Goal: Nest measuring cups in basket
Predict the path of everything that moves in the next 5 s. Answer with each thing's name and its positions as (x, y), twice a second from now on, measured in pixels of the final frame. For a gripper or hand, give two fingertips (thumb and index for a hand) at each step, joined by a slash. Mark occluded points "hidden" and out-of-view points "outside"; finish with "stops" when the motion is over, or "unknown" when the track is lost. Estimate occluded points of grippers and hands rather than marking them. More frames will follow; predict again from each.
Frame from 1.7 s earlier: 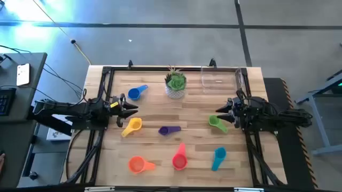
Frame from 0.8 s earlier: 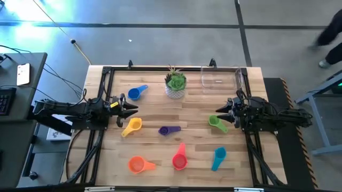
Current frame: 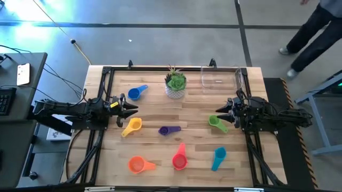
hand on the left: (305, 4)/(301, 5) (302, 23)/(298, 24) (297, 46)/(293, 47) (293, 62)/(289, 63) outside outside (275, 9)/(270, 10) outside outside outside outside
hand on the right: outside outside outside outside (310, 65)/(313, 69) (311, 38)/(313, 42) (313, 10)/(313, 14) outside outside outside (321, 8)/(320, 12)
robot's left gripper: (138, 108)/(138, 111) (138, 108)/(138, 111) (138, 108)/(138, 111) (138, 107)/(138, 110) (138, 106)/(138, 109) (137, 105)/(137, 107) (132, 97)/(131, 99) (133, 100)/(133, 103) (132, 121)/(132, 124) (131, 138)/(131, 141) (130, 143)/(131, 146)

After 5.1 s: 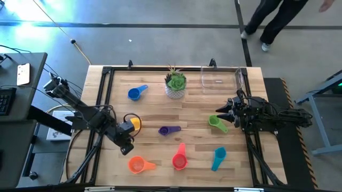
orange measuring cup: (141, 165) (141, 165) (141, 165) (141, 165) (141, 165) (140, 165) (146, 157) (155, 148) stops
hand on the left: outside outside (268, 8)/(265, 9) (288, 47)/(283, 49) outside outside outside outside outside outside outside
hand on the right: (321, 8)/(320, 12) (311, 12)/(310, 18) (307, 22)/(305, 27) (321, 57)/(319, 62) outside outside outside outside outside outside outside
robot's left gripper: (130, 143)/(131, 146) (129, 148)/(131, 150) (134, 152)/(136, 155) (134, 155)/(135, 157) (133, 155)/(135, 158) (133, 155)/(135, 158) (140, 153)/(140, 153) (147, 143)/(147, 143) (146, 144)/(147, 144) (147, 144)/(149, 145) (148, 141)/(150, 143)

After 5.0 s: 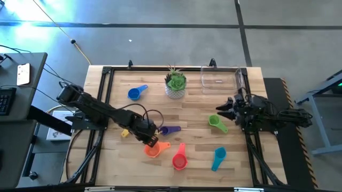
robot's left gripper: (148, 141)/(150, 143) (149, 136)/(150, 137) (148, 128)/(149, 130) (148, 128)/(149, 129) (148, 128)/(149, 129) (148, 128)/(149, 129) (149, 126)/(150, 127) stops
robot's right gripper: (217, 113)/(216, 109) (224, 105)/(220, 101) (204, 117)/(201, 112) (186, 142)/(183, 135) (173, 156)/(171, 149) (173, 160)/(170, 153) (174, 161)/(171, 154) (175, 161)/(172, 154) (177, 159)/(173, 153) (176, 158)/(174, 154) (176, 157)/(176, 156)

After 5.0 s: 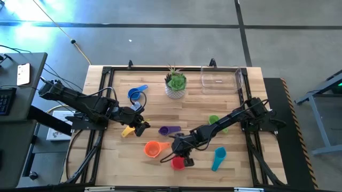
red measuring cup: (179, 159) (173, 156) (162, 151) (154, 147) stops
robot's left gripper: (149, 125)/(150, 126) (149, 122)/(150, 124) (147, 115)/(148, 117) (139, 112)/(140, 114) (139, 112)/(140, 114) stops
robot's right gripper: (176, 157)/(176, 156) (171, 151)/(171, 151) (161, 138)/(161, 138) (154, 141)/(154, 141) (155, 142)/(155, 142) (157, 141)/(157, 141) (156, 141)/(156, 140) (155, 143)/(156, 142) (155, 144)/(156, 142) (157, 141)/(158, 139) (160, 135)/(160, 133)

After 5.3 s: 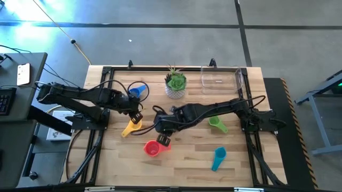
blue measuring cup: (137, 93) (137, 93) (137, 93) (137, 93) (137, 93) (137, 93) (138, 96) (146, 112) (149, 128) (151, 133) (154, 137)
robot's left gripper: (137, 110)/(139, 112) (136, 99)/(139, 102) (135, 95)/(138, 97) (137, 94)/(140, 96) (139, 95)/(142, 97) (140, 97)/(141, 98) (140, 101)/(140, 101) (146, 115)/(146, 115) (148, 132)/(148, 132) (149, 140)/(149, 140) (153, 143)/(153, 143)
robot's right gripper: (162, 128)/(162, 126) (166, 107)/(167, 105) (177, 84)/(178, 82) (180, 80)/(181, 79) (181, 79)/(182, 77) (181, 79)/(182, 77) (180, 78)/(181, 77) (181, 75)/(182, 74) (182, 77)/(183, 76) stops

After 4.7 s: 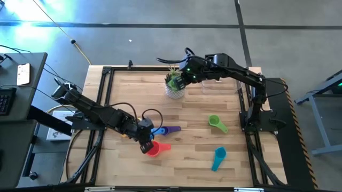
blue measuring cup: (152, 134) (155, 139) (156, 144) (156, 147) stops
robot's left gripper: (151, 140)/(151, 140) (153, 145)/(153, 145) (155, 149)/(155, 149) (155, 152)/(155, 152) (154, 153)/(155, 154) (153, 153)/(154, 156) (152, 149)/(153, 152) (137, 129)/(139, 132) (130, 126)/(132, 129) (129, 121)/(131, 123) (128, 120)/(130, 121)
robot's right gripper: (182, 78)/(184, 78) (182, 80)/(184, 79) (183, 80)/(185, 79) (183, 81)/(185, 80) (183, 82)/(185, 81) (183, 82)/(185, 81) (186, 96)/(187, 95) (187, 113)/(188, 112) (192, 126)/(194, 124) (190, 130)/(192, 128) (190, 130)/(192, 128)

